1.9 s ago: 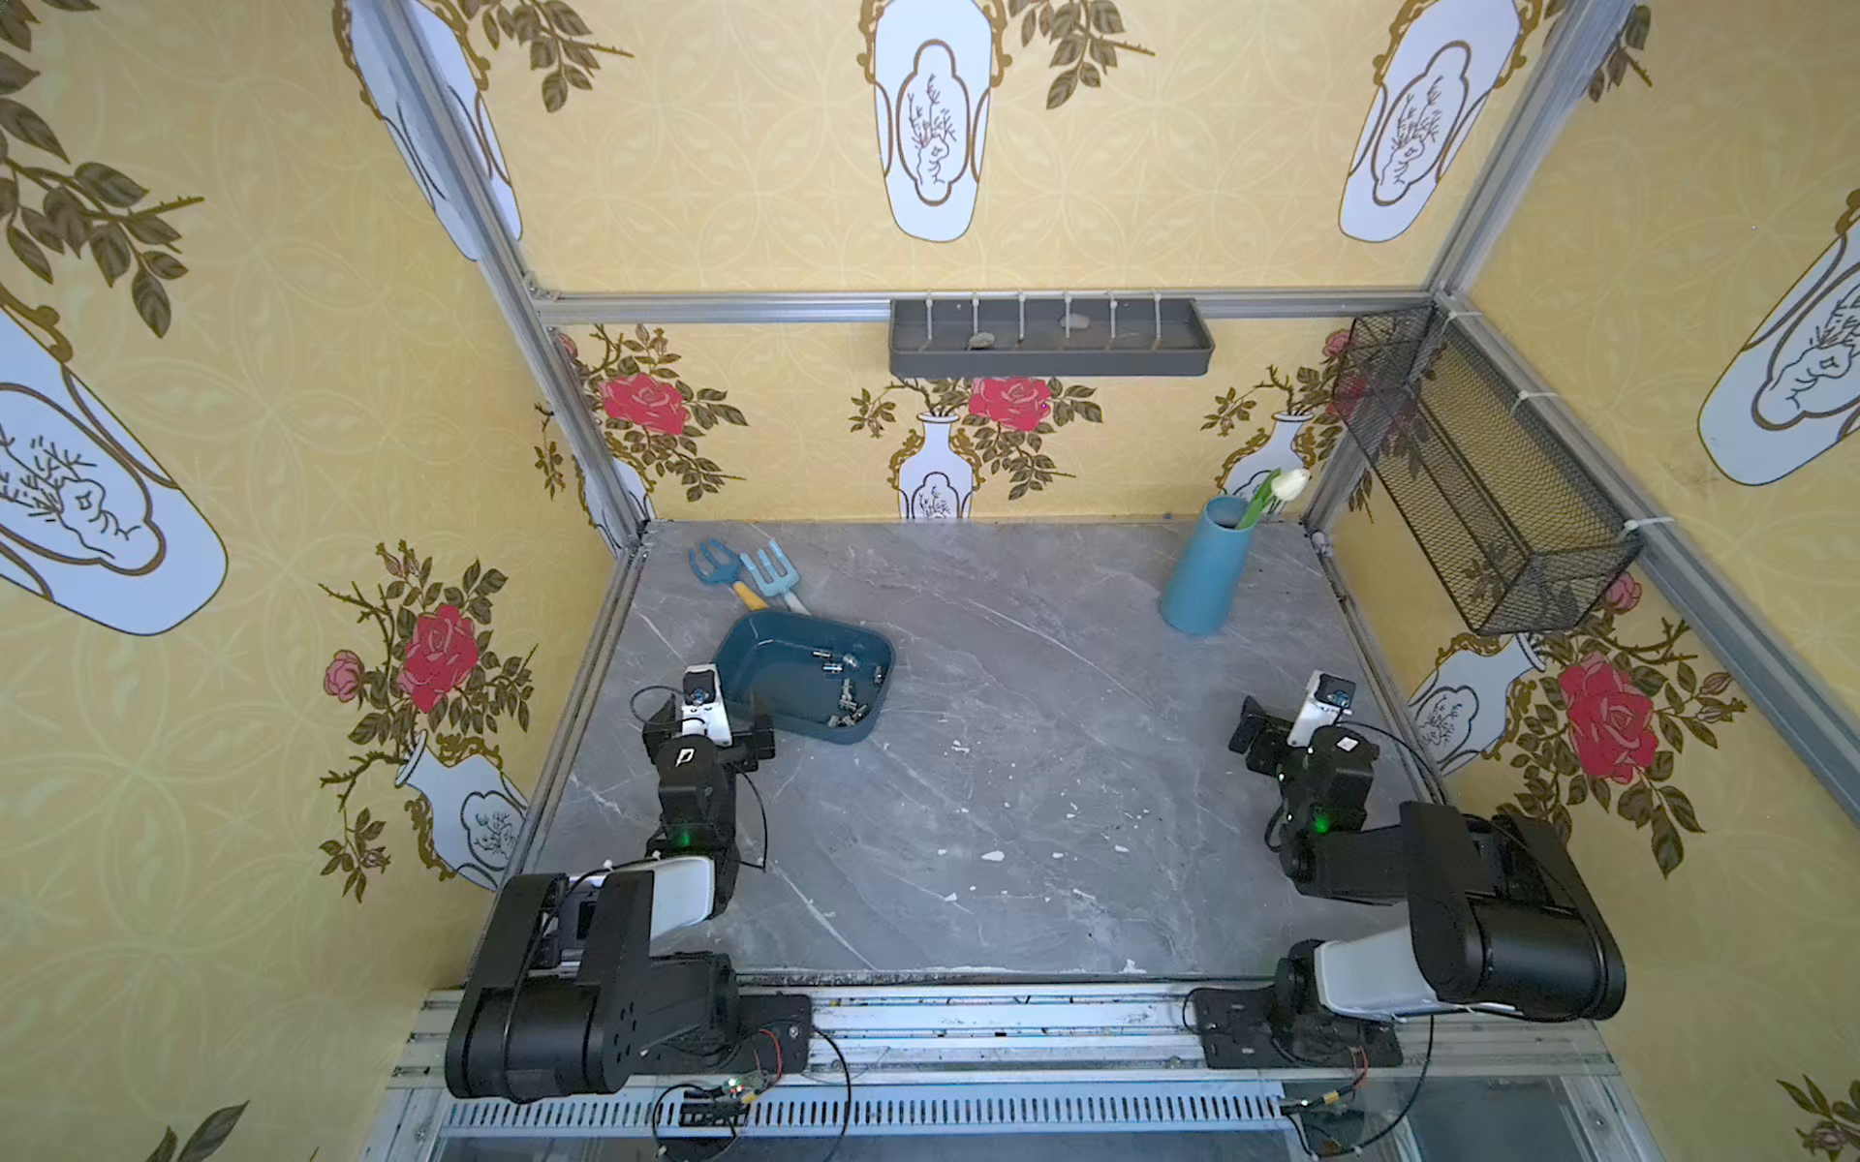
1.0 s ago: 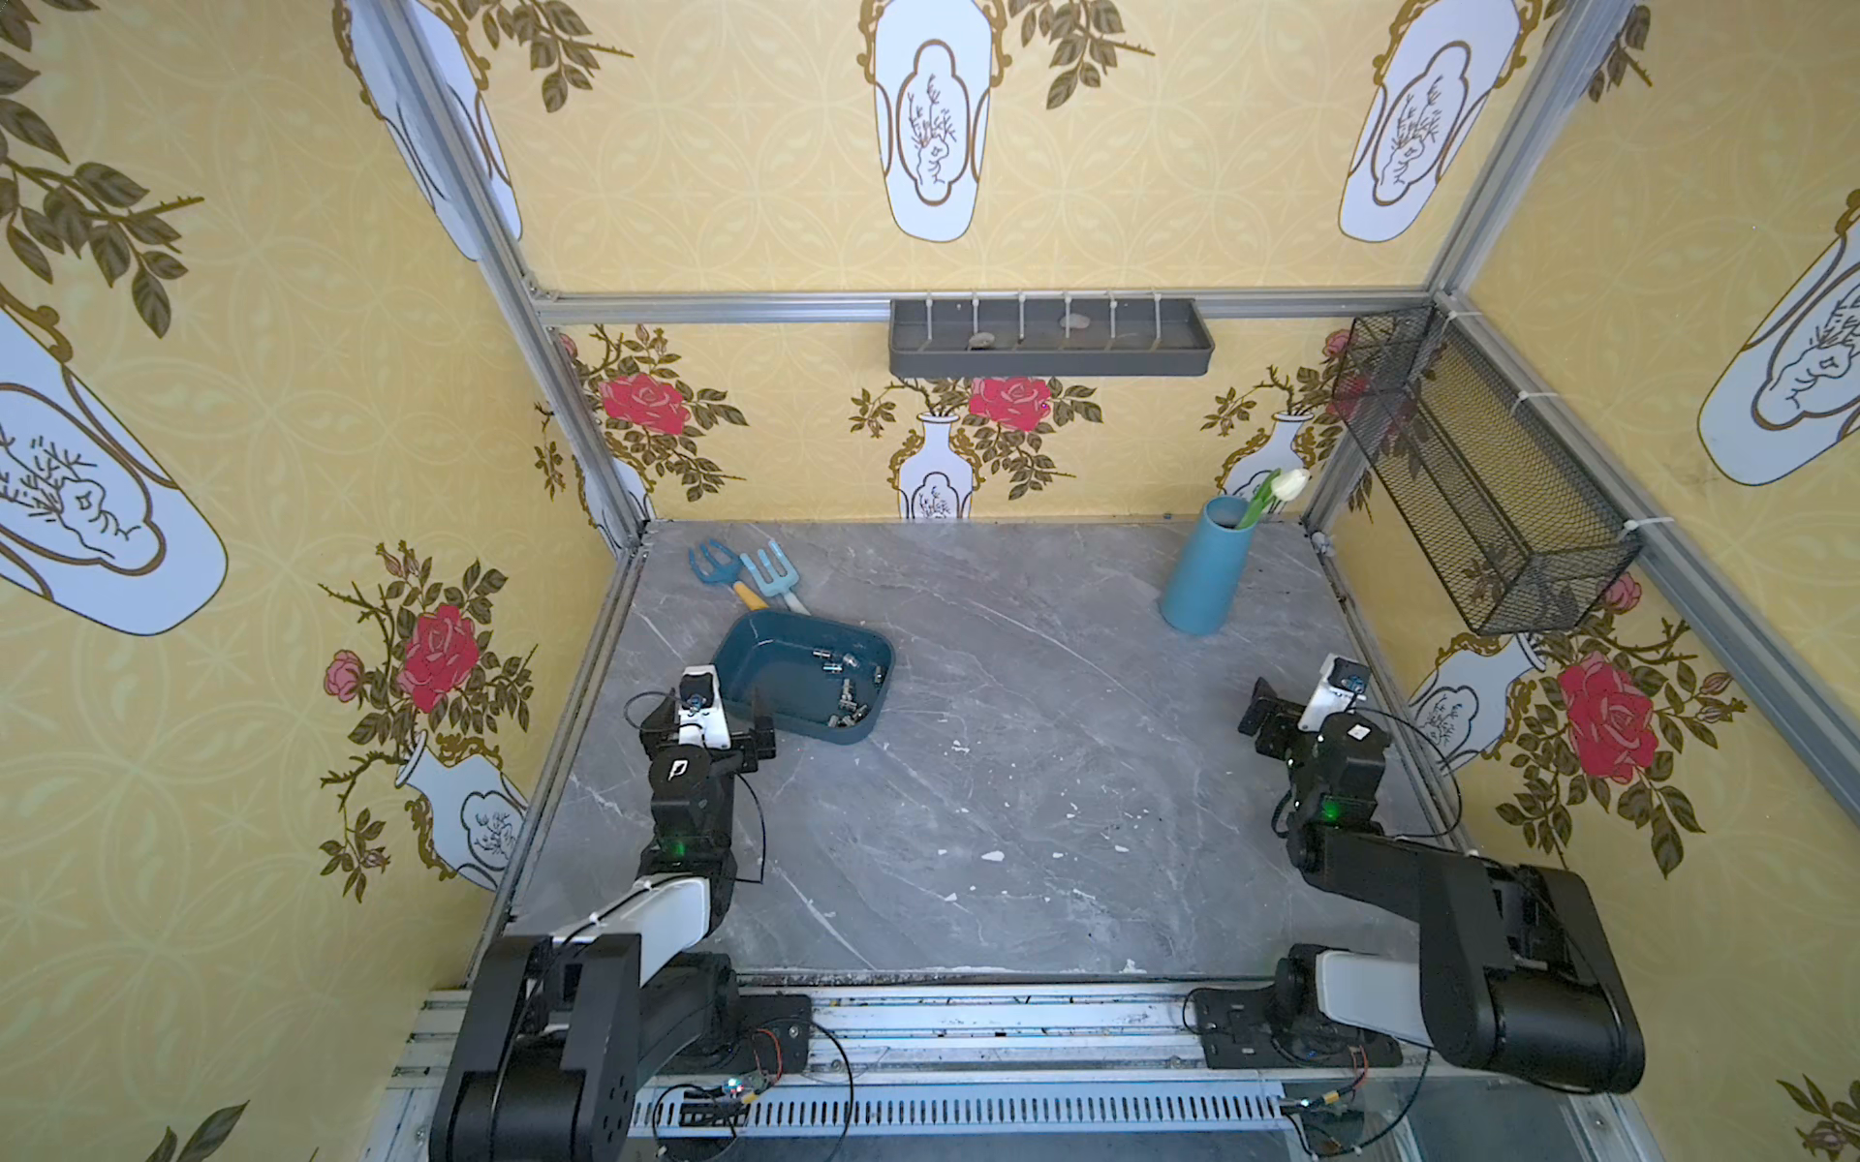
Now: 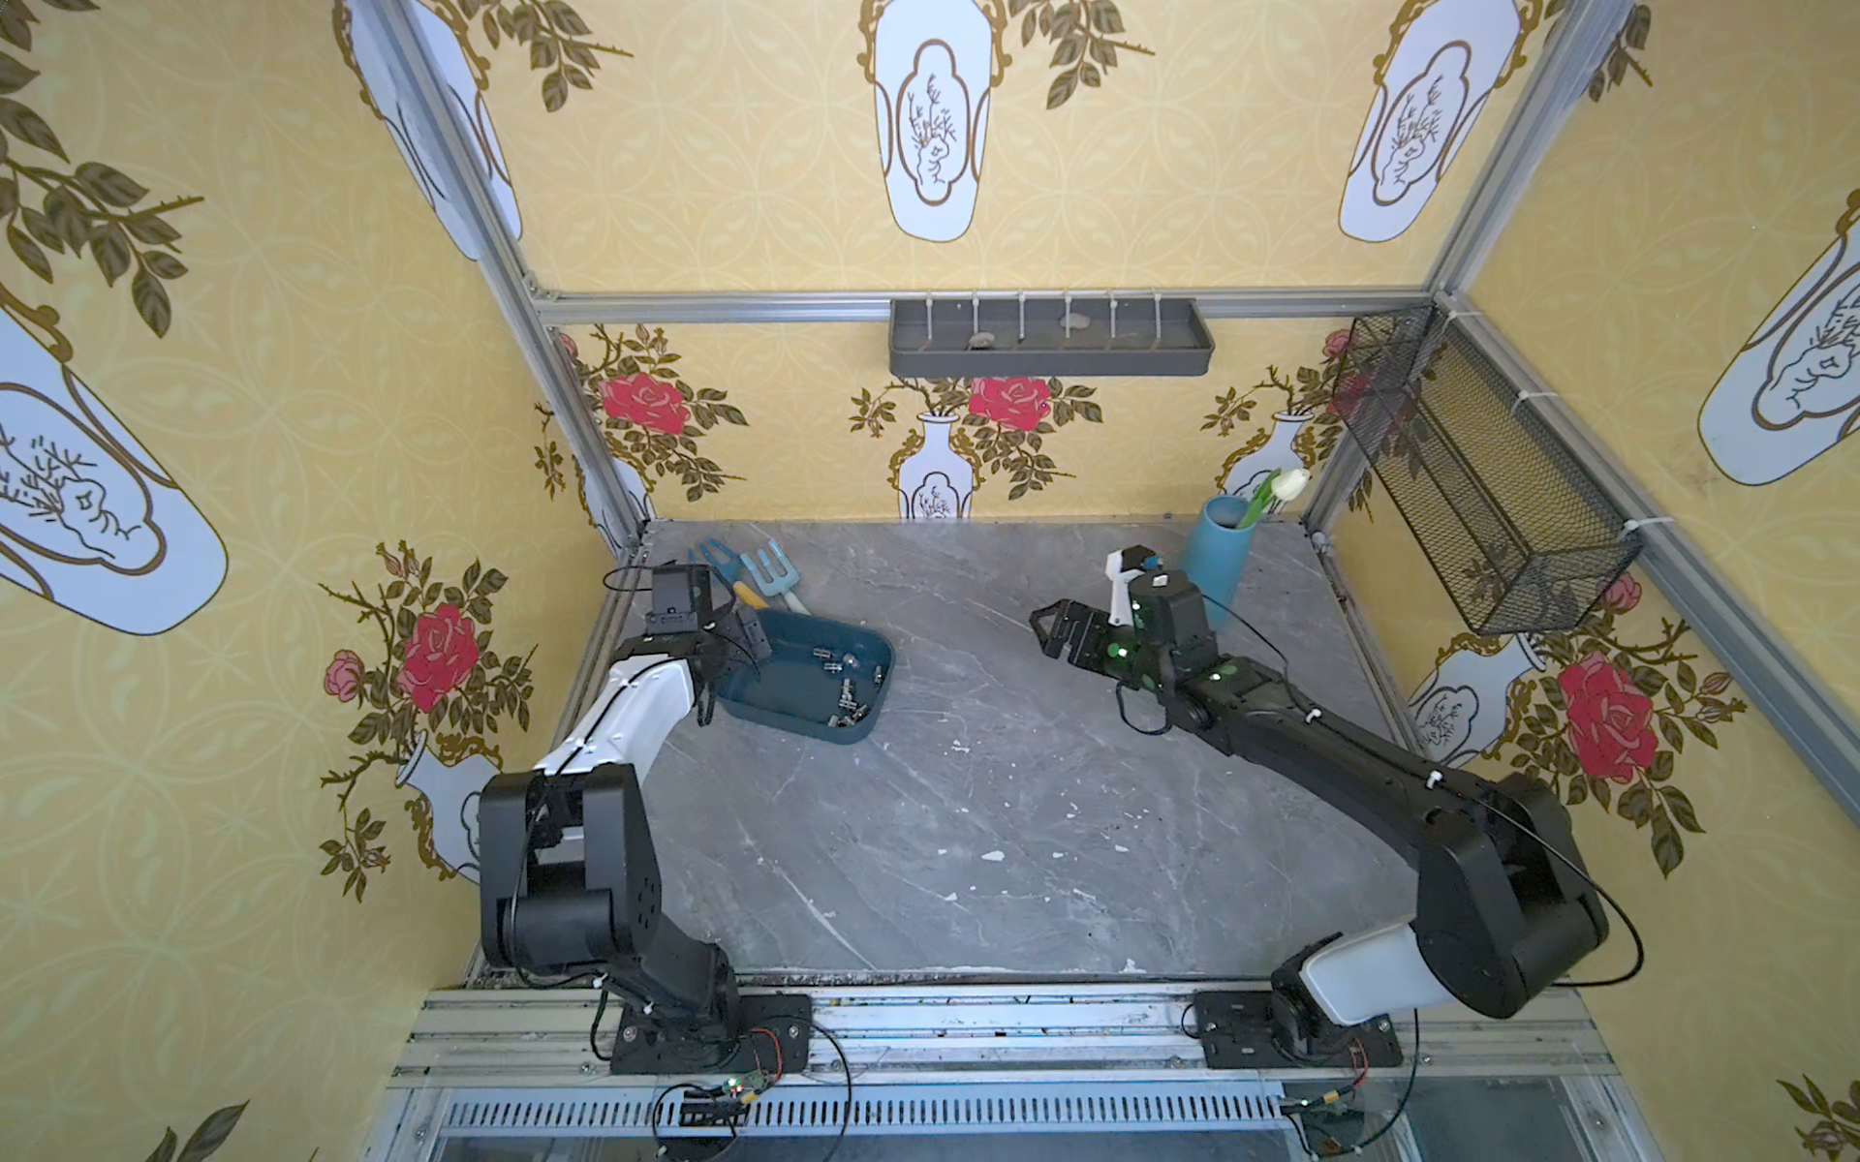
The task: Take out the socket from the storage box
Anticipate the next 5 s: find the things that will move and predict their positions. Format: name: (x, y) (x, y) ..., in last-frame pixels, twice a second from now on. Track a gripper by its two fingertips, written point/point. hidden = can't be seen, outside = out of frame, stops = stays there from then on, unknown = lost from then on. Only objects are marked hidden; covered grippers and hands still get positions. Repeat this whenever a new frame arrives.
teal storage box: (805, 674) (808, 674) (857, 669) (921, 671) (958, 674) stops
small metal socket: (846, 688) (849, 688) (877, 681) (931, 682) (979, 683) (987, 683) (988, 683) (987, 682) (984, 678) (985, 671) (1015, 658)
small metal socket: (849, 703) (852, 703) (895, 703) (961, 703) (998, 701) (1006, 698) (1008, 697) (1008, 697) (1008, 696) (1008, 689) (1008, 677)
small metal socket: (849, 668) (852, 668) (898, 668) (959, 663) (993, 667) hidden hidden hidden hidden hidden hidden
robot's left gripper: (685, 664)/(751, 635) (710, 676)/(765, 654) (763, 666)/(809, 656) (829, 670)/(875, 666) (866, 684)/(912, 682) (857, 660)/(909, 658) stops
robot's right gripper: (1034, 616)/(1088, 634) (979, 637)/(1035, 645) (974, 646)/(1030, 654) (986, 649)/(1041, 662) (1005, 634)/(1054, 644) (969, 636)/(1009, 634) (971, 663)/(1004, 660) (970, 667)/(1001, 665) (969, 665)/(997, 663) (975, 663)/(992, 661) (1005, 627)/(1023, 626)

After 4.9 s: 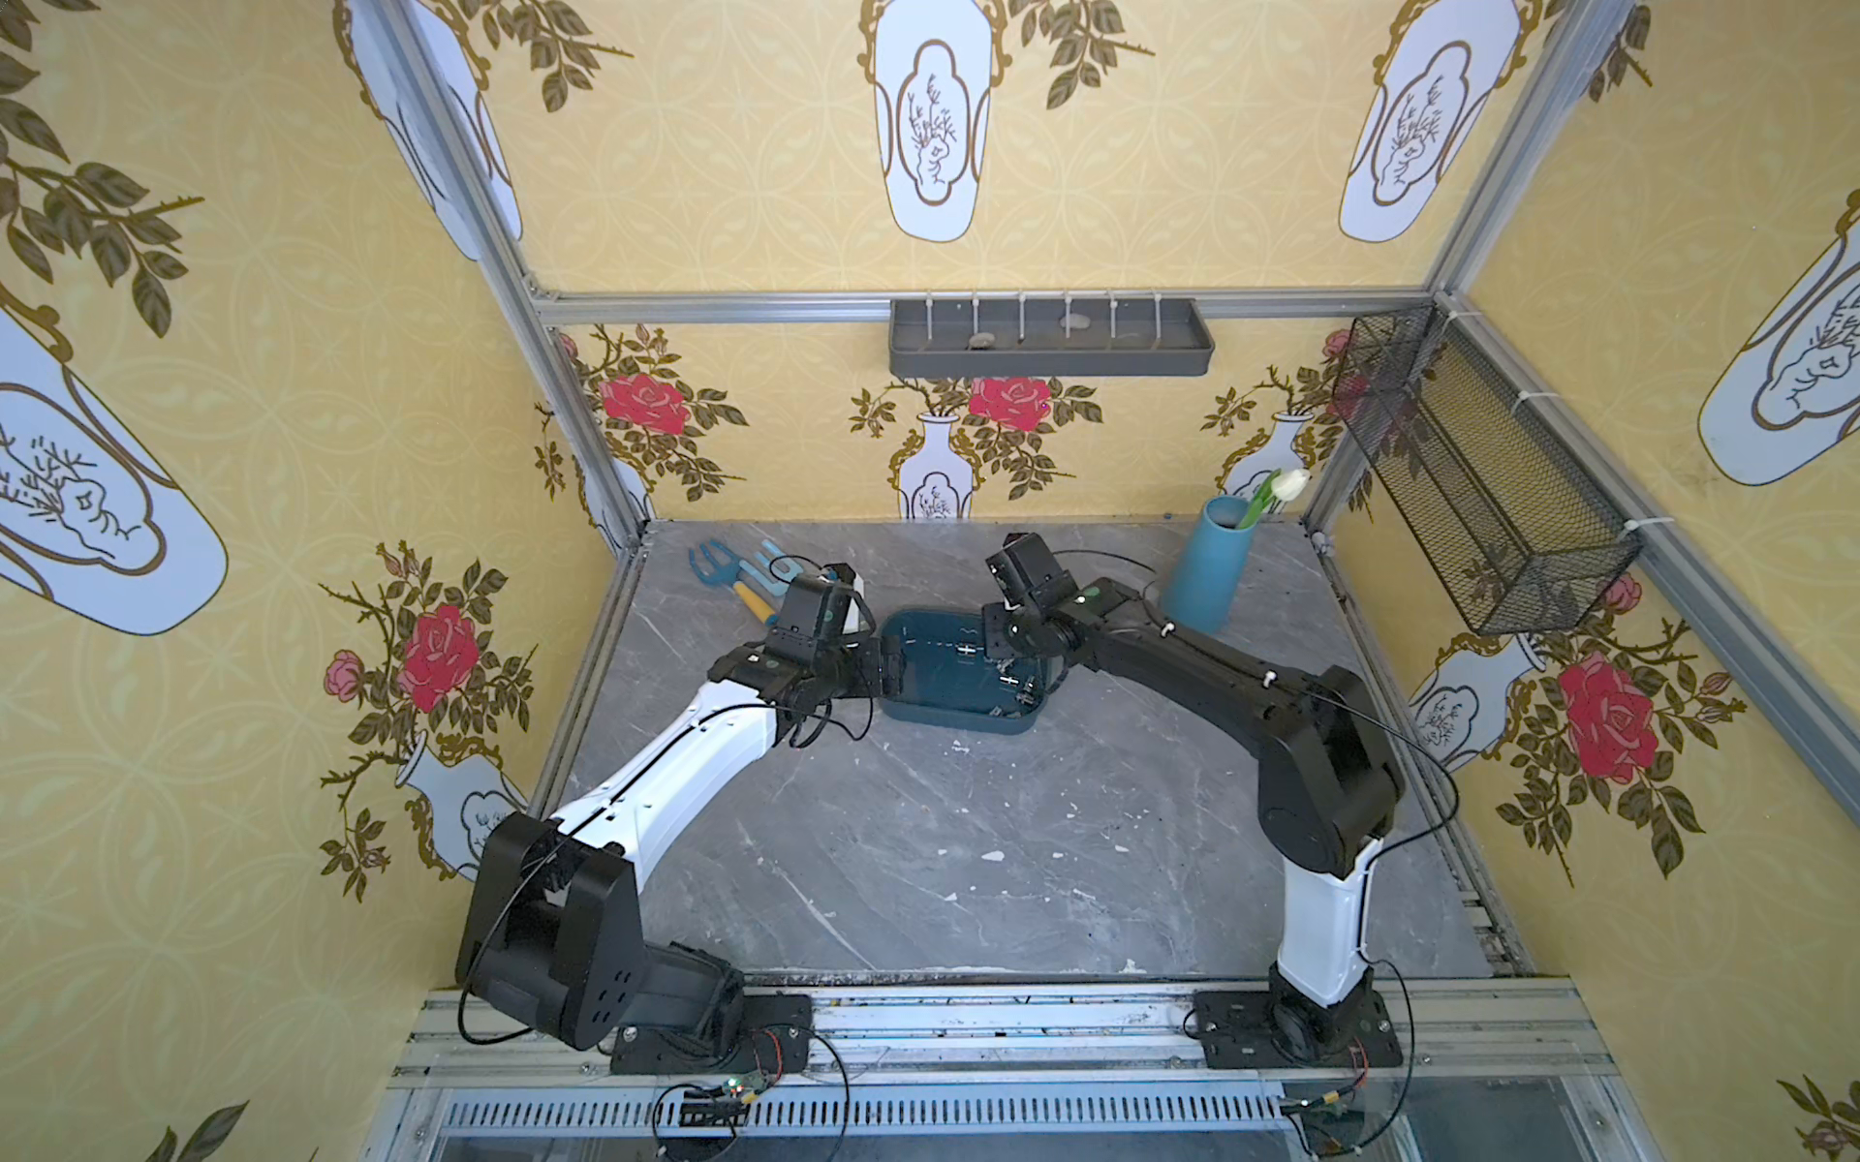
small metal socket: (997, 657) (1117, 671) (1123, 711) (1113, 705) (1103, 698) (1097, 692) (1094, 686) (1094, 674) (1098, 659) (1095, 644) (1093, 636)
robot's left gripper: (847, 663)/(905, 661) (865, 658)/(922, 656) (888, 663)/(943, 664) (892, 667)/(947, 667) (910, 668)/(964, 669) (952, 647)/(1000, 661) (968, 665)/(1015, 682) stops
robot's right gripper: (994, 631)/(1012, 630) (1134, 656)/(1153, 659) (1114, 707)/(1132, 710) (1087, 704)/(1104, 706) (1083, 699)/(1119, 703) (1103, 669)/(1144, 677) (1107, 682)/(1149, 691) (1106, 686)/(1148, 695) (1097, 638)/(1135, 647) (1086, 619)/(1120, 623) (1085, 621)/(1112, 624)

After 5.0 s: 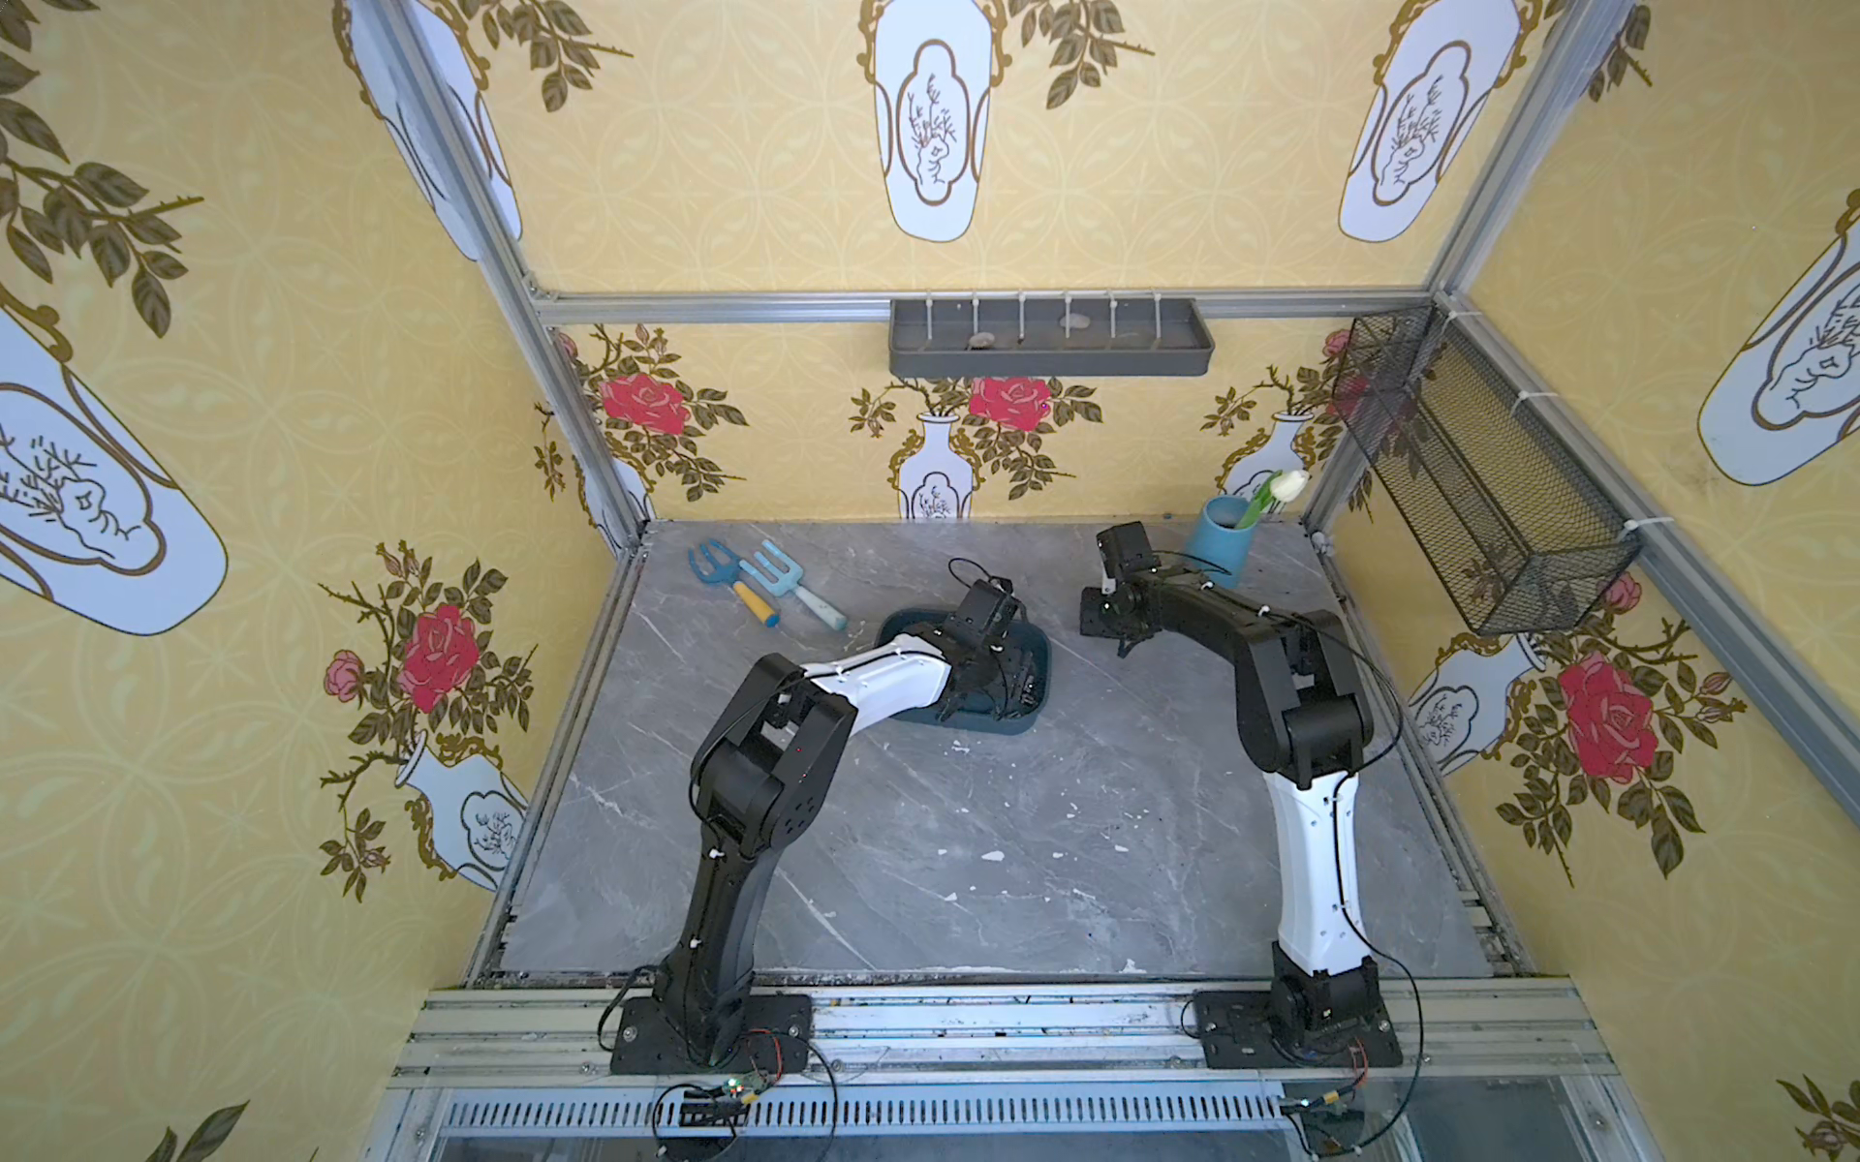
small metal socket: (1093, 636) (1091, 632) (1088, 651) (1084, 700) (1080, 725) (1077, 724) (1073, 715) (1067, 705) (1063, 696) stops
robot's right gripper: (1084, 622)/(1113, 625) (1087, 610)/(1104, 611) (1089, 623)/(1105, 623) (1080, 683)/(1095, 679) (1063, 715)/(1078, 707) (1064, 717)/(1085, 705) (1071, 696)/(1099, 683) (1081, 689)/(1109, 679) (1076, 682)/(1103, 674) (1065, 665)/(1091, 657) (1063, 662)/(1089, 654)

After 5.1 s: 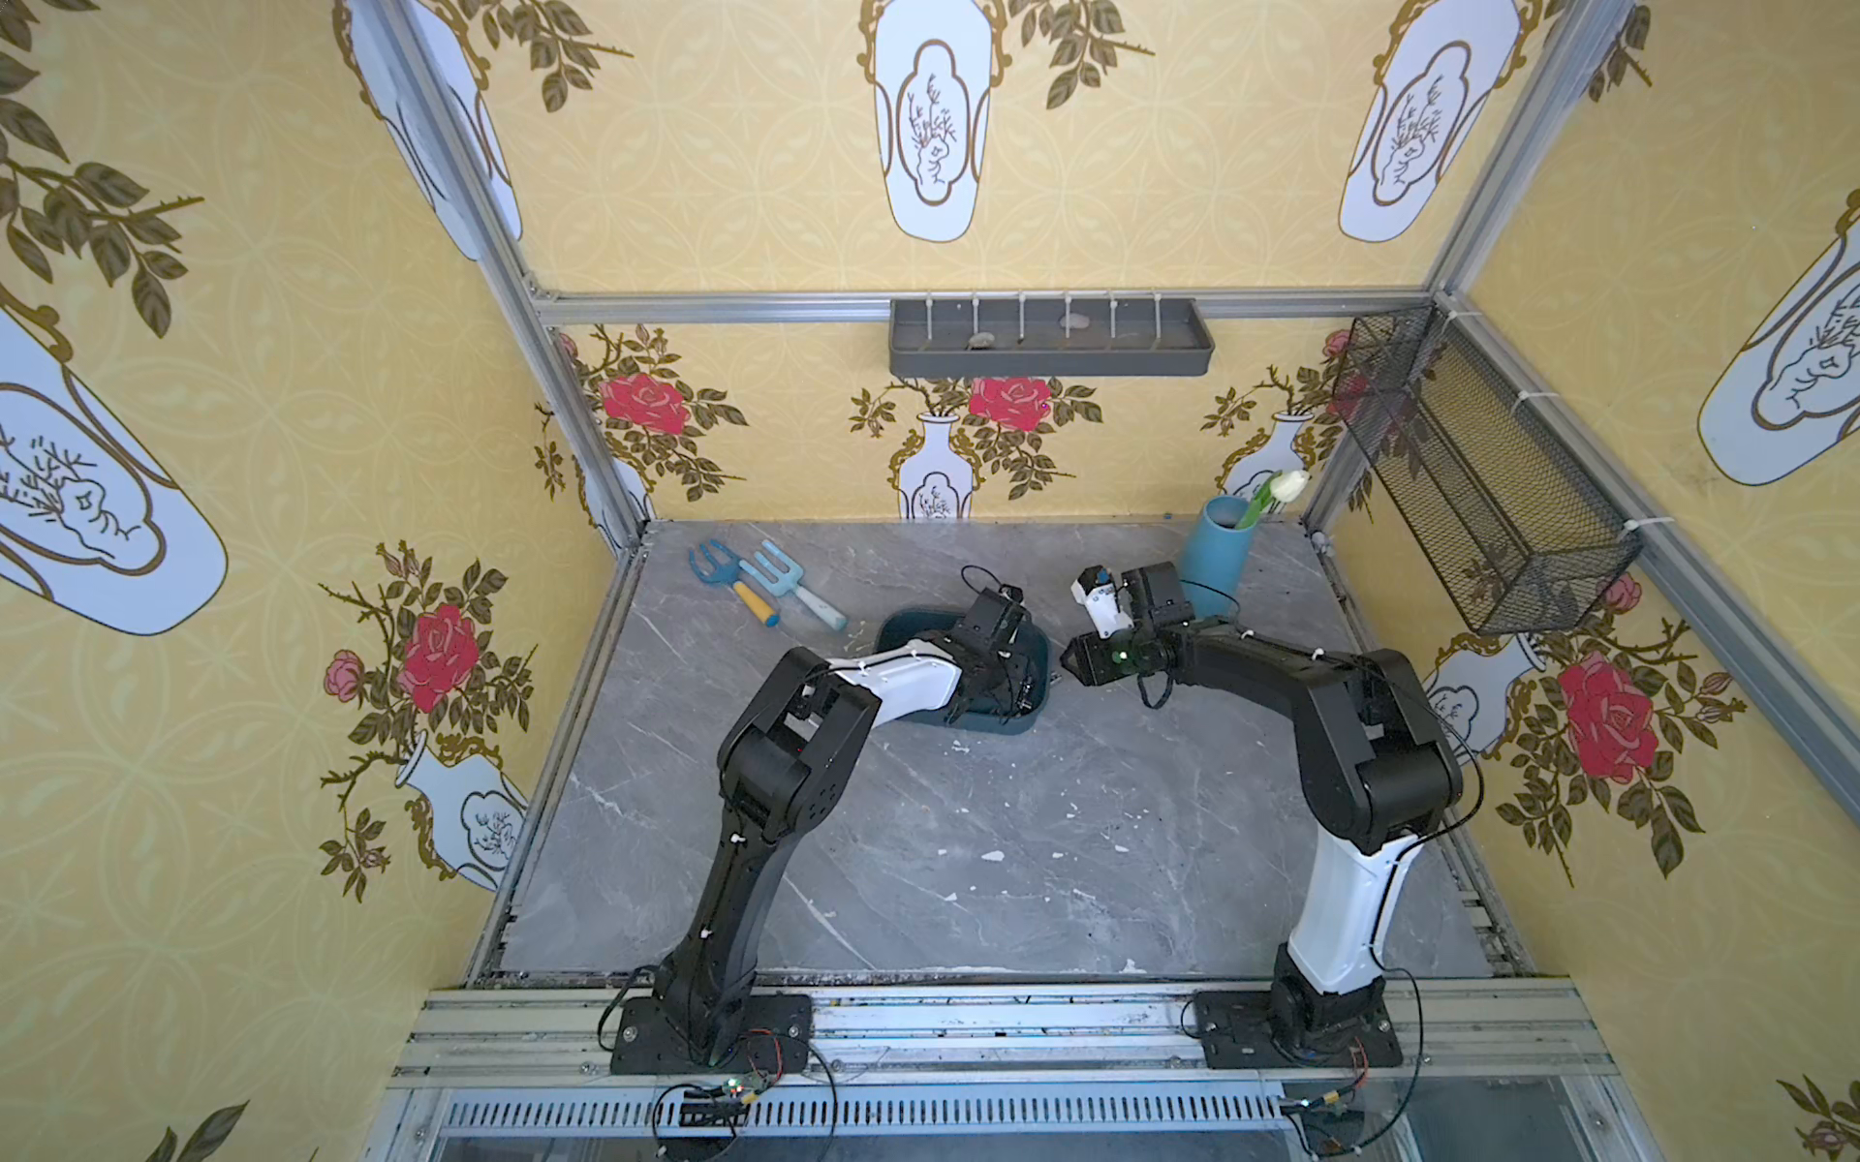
robot's left gripper: (992, 667)/(1020, 676) (992, 669)/(1011, 675) (986, 657)/(1017, 667) (979, 671)/(1011, 684) (982, 667)/(1003, 676) (980, 661)/(996, 668) (900, 637)/(918, 639) (837, 694)/(855, 691) (827, 702)/(849, 697) (814, 694)/(852, 686) (795, 665)/(839, 654)
robot's right gripper: (1063, 662)/(1089, 654) (1064, 661)/(1090, 653) (1065, 662)/(1091, 654) (1065, 661)/(1091, 653) (1065, 660)/(1090, 652) (1064, 661)/(1090, 653) (1052, 642)/(1078, 631) (1023, 646)/(1050, 632) (1018, 645)/(1045, 630) (1004, 645)/(1030, 630) (980, 651)/(1005, 634)

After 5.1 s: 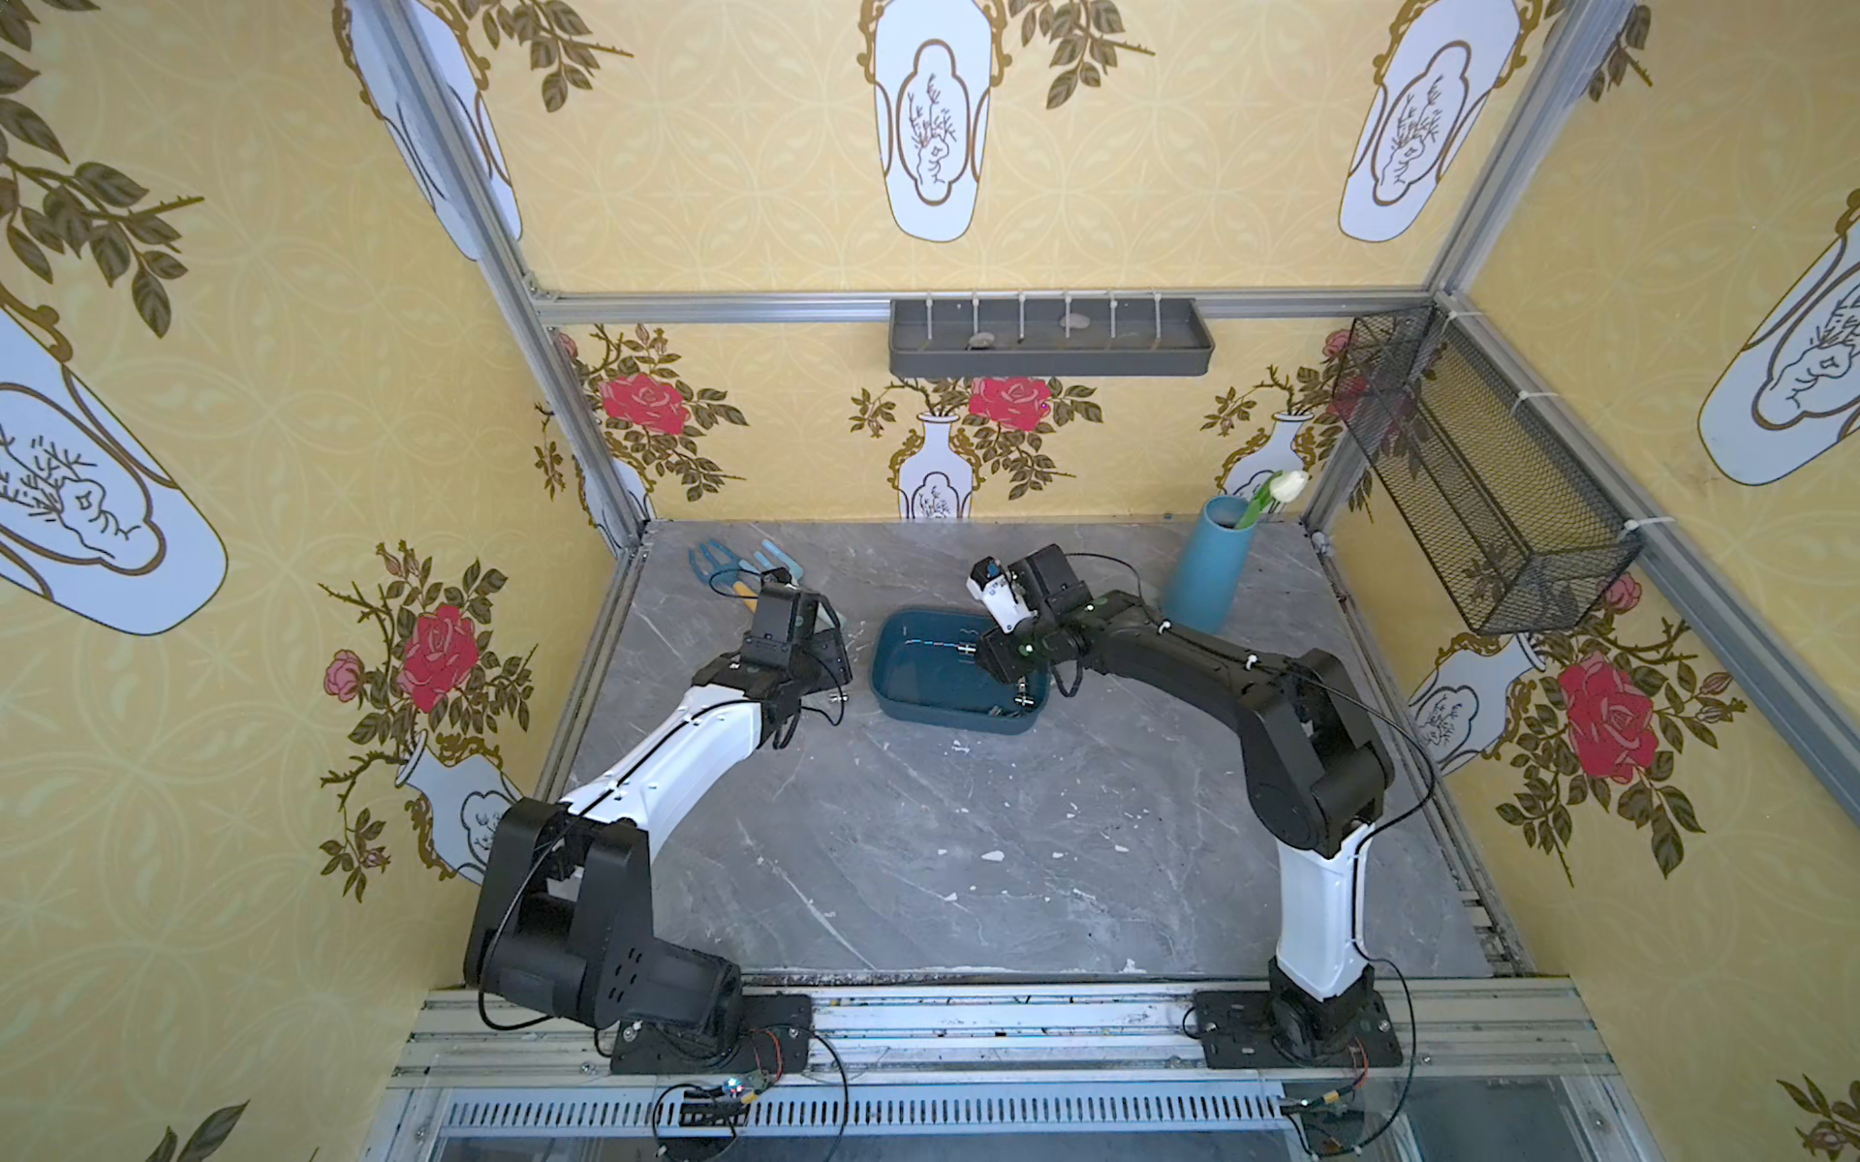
small metal socket: hidden hidden hidden hidden hidden hidden hidden hidden (985, 668) (993, 669) (1033, 680)
robot's right gripper: (978, 659)/(1004, 642) (985, 668)/(1013, 655) (986, 668)/(1014, 655) (970, 678)/(998, 664) (982, 662)/(1011, 651) (990, 659)/(1016, 653) (993, 658)/(1021, 654) (990, 659)/(1019, 656) (993, 656)/(1014, 655) (991, 649)/(1008, 647) (1042, 651)/(1061, 649)

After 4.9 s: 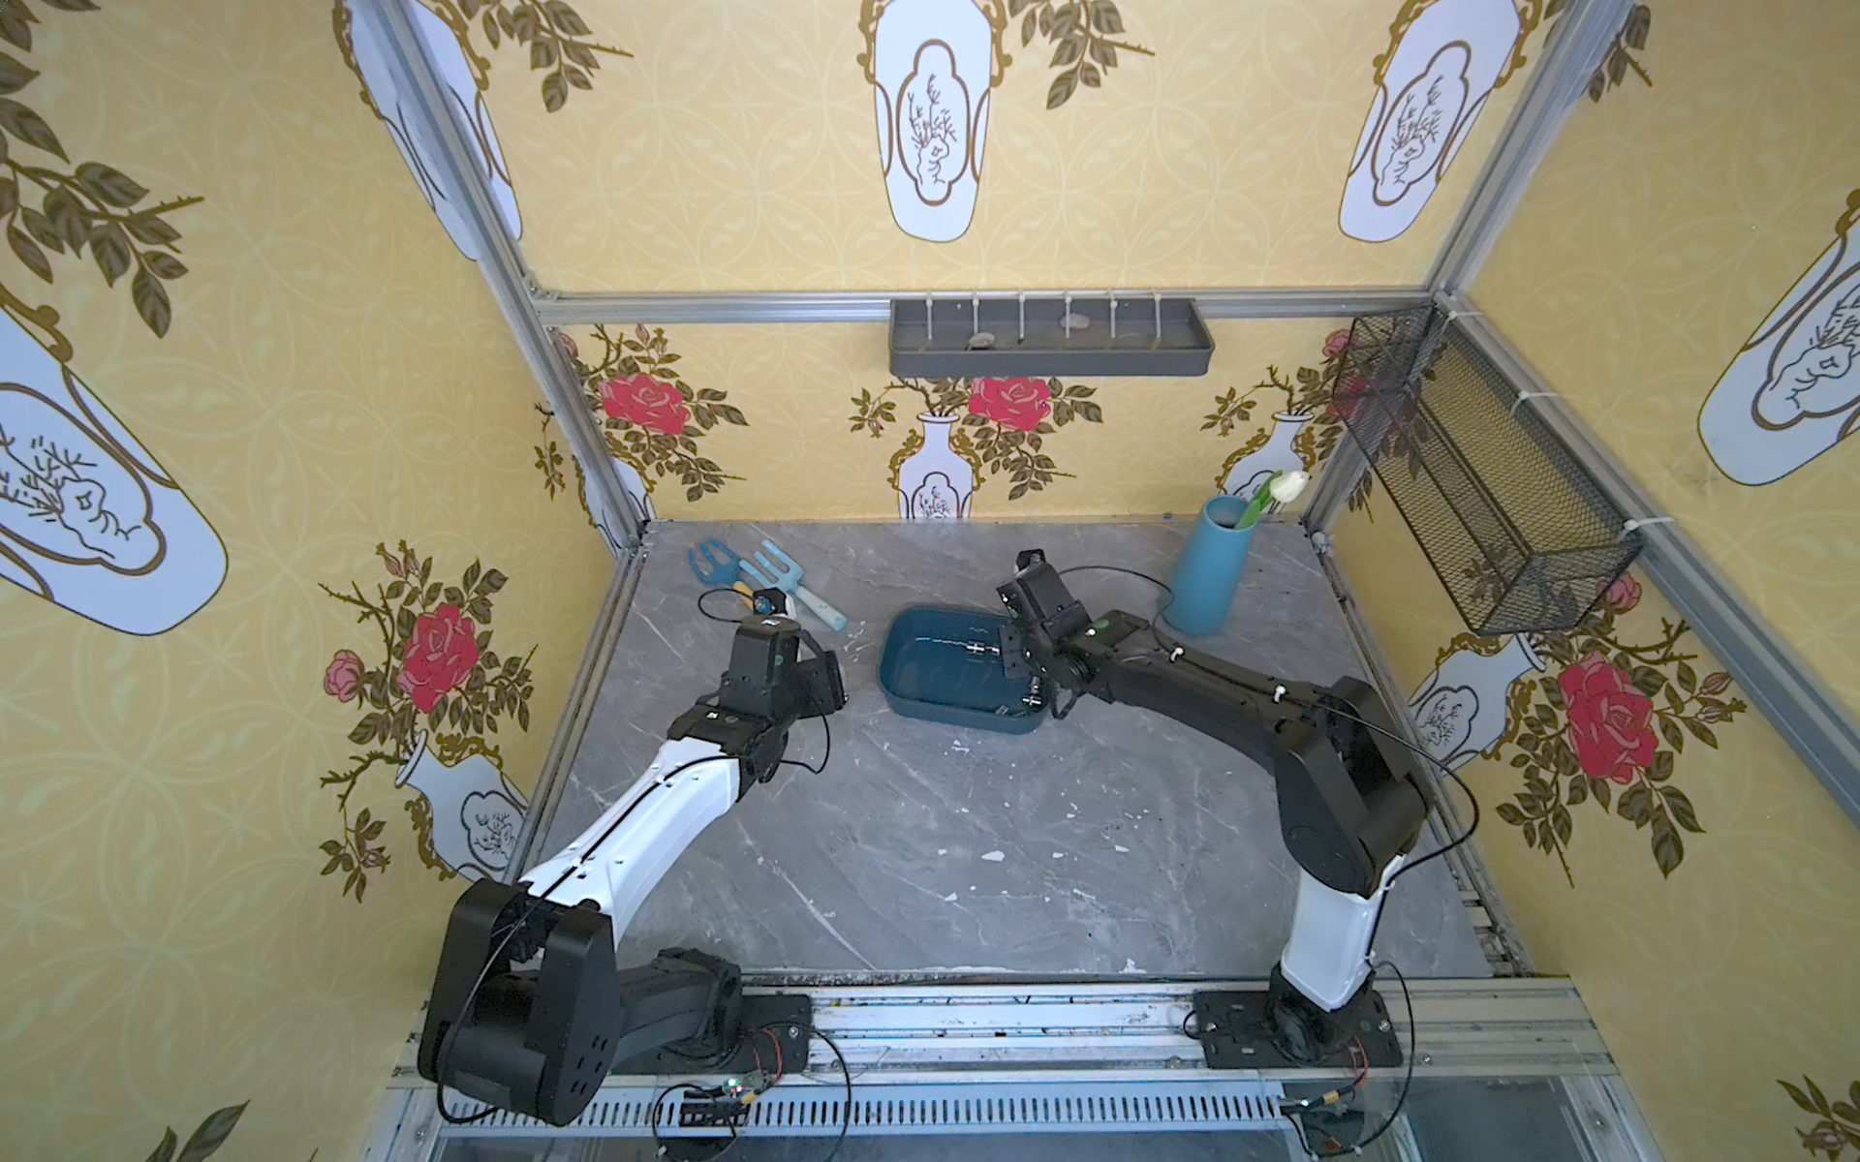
small metal socket: (1014, 671) (1084, 706) (1085, 711) (1092, 707) stops
robot's left gripper: (786, 673)/(835, 665) (788, 675)/(838, 668) (787, 675)/(837, 667) (787, 674)/(837, 667) (830, 650)/(880, 648) (945, 632)/(991, 641) (953, 643)/(996, 653) stops
robot's right gripper: (1017, 641)/(1036, 639) (1096, 690)/(1114, 690) (1091, 698)/(1110, 698) (1085, 685)/(1121, 686) (1091, 660)/(1129, 662) (1095, 658)/(1135, 661) (1092, 669)/(1131, 673) (1092, 674)/(1132, 677) (1091, 674)/(1130, 677) (1082, 666)/(1120, 669) (1077, 664)/(1115, 667)

